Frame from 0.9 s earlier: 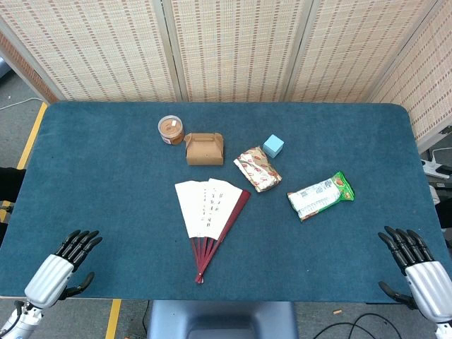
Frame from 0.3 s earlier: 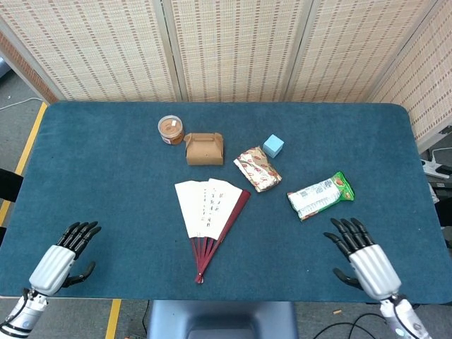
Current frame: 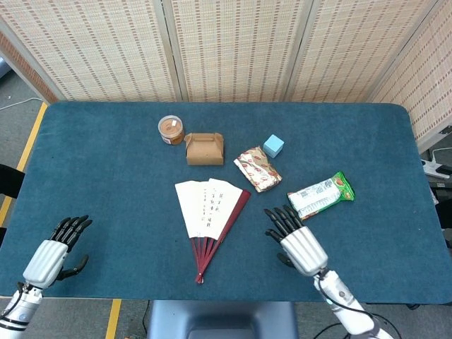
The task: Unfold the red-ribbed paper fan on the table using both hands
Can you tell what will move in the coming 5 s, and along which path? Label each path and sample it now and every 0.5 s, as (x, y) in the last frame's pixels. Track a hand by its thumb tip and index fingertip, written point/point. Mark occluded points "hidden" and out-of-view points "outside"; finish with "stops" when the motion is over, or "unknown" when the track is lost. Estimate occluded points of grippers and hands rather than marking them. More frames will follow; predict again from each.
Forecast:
red-ribbed paper fan: (210, 215) (210, 215) (210, 215) (205, 214) (190, 212) (177, 206) (166, 200) (159, 200) (153, 205) (153, 203) (176, 189)
left robot hand: (87, 256)/(92, 221) (81, 246)/(85, 212) (76, 243)/(79, 208) (75, 243)/(78, 209) (85, 242)/(90, 214) (112, 231)/(111, 199) (124, 216)/(112, 182) (137, 220)/(124, 182) (142, 222)/(137, 196) (133, 213)/(132, 197) (114, 201)/(112, 186)
right robot hand: (278, 254)/(266, 232) (246, 232)/(235, 216) (229, 229)/(222, 213) (219, 229)/(213, 213) (202, 227)/(197, 213) (188, 220)/(183, 206) (176, 212)/(173, 199) (169, 210)/(167, 200) (164, 211)/(163, 201) (171, 205)/(171, 196) (199, 196)/(198, 187)

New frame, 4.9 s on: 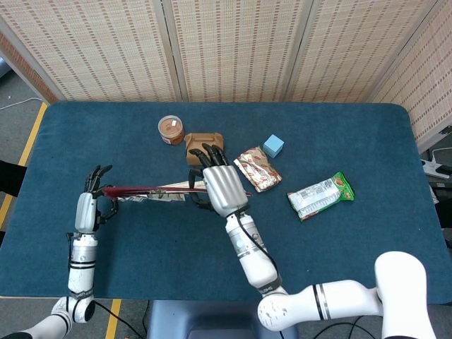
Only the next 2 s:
red-ribbed paper fan: (173, 193) (189, 175) (213, 198) (231, 211) (237, 220)
left robot hand: (115, 199)/(112, 186) (109, 208)/(113, 186) (102, 209)/(106, 189) (103, 215)/(103, 189) (107, 223)/(103, 192)
right robot hand: (191, 195)/(191, 187) (229, 200)/(225, 188) (252, 215)/(250, 203) (277, 238)/(275, 227) (296, 248)/(282, 221)

